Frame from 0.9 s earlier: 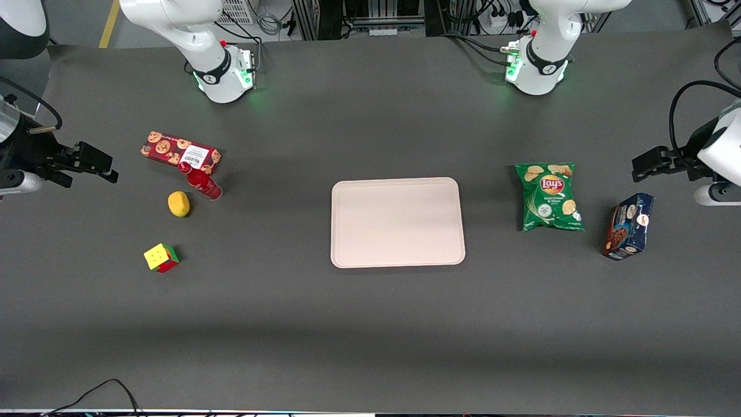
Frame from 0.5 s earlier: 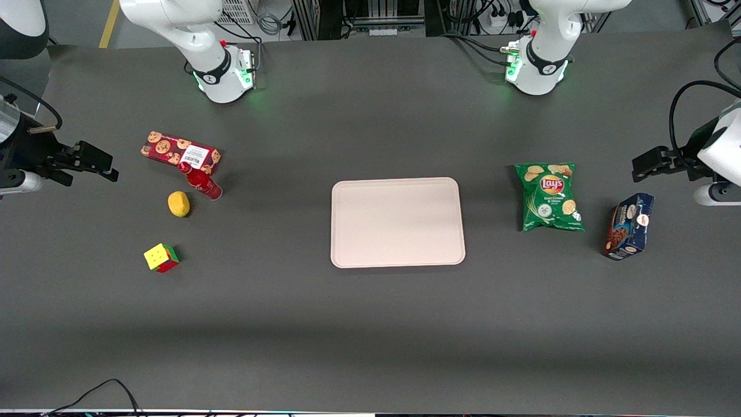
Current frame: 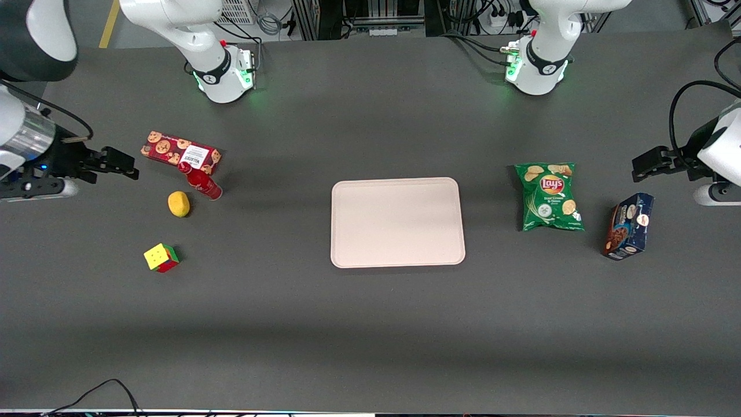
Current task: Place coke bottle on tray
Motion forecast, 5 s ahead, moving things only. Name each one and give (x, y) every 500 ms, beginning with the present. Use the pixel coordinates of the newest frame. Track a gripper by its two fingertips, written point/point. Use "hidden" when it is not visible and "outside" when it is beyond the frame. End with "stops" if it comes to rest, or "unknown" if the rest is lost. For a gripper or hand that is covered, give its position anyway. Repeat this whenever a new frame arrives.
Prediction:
red coke bottle: (201, 182) (201, 182) (201, 182) (201, 182) (201, 182) (201, 182) (201, 182) (199, 183) (171, 175) (214, 178) (280, 185)
gripper: (98, 180)/(137, 176) (142, 170)/(176, 167) (164, 171)/(196, 167) (169, 172)/(200, 168) (172, 174)/(202, 170) (176, 173)/(202, 170) (185, 173)/(196, 172) (182, 174)/(193, 172) (151, 163)/(165, 161) (180, 162)/(196, 160) (259, 169)/(275, 167)

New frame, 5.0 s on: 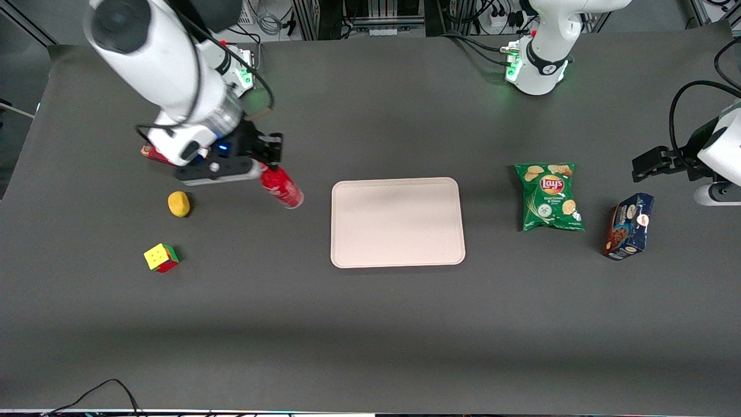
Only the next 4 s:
red coke bottle: (280, 185) (318, 194) (341, 206) (350, 213) stops
gripper: (259, 169)/(275, 167) (311, 178)/(325, 178) (335, 198)/(348, 198) (344, 206)/(356, 206) (342, 206)/(354, 206) (332, 205)/(364, 206) (308, 211)/(344, 213) (199, 195)/(239, 196) (110, 182)/(151, 180)

